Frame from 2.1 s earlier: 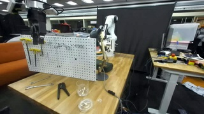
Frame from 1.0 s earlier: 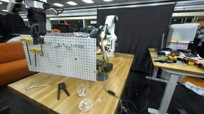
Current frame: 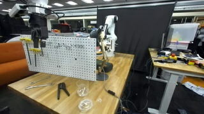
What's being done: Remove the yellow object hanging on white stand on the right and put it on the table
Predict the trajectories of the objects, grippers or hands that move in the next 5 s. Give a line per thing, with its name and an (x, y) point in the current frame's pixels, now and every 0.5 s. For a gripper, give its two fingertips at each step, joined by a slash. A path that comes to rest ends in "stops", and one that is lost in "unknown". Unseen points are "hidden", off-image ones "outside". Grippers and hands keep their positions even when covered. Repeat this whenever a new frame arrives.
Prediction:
gripper: (42, 47)/(36, 48) (46, 52)/(39, 52) (43, 53)/(36, 52) (39, 49)/(31, 48) (39, 48)/(31, 48) (38, 47)/(29, 46) (37, 42)/(27, 42) (40, 42)/(31, 41) (39, 42)/(30, 41) (39, 45)/(30, 44) (43, 46)/(35, 45)

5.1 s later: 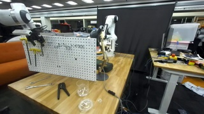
yellow T-handle hex key: (42, 47) (42, 47) (42, 46) (42, 46) (42, 46) (42, 45) (41, 43) (39, 42) (39, 46) (37, 59) (38, 82)
gripper: (43, 46)/(35, 46) (44, 47)/(37, 46) (42, 48)/(38, 48) (43, 49)/(41, 49) (42, 49)/(42, 49) (42, 49)/(41, 49) (41, 45)/(40, 45) (38, 45)/(38, 45) (38, 50)/(38, 50) (34, 63)/(33, 63) (25, 68)/(25, 67)

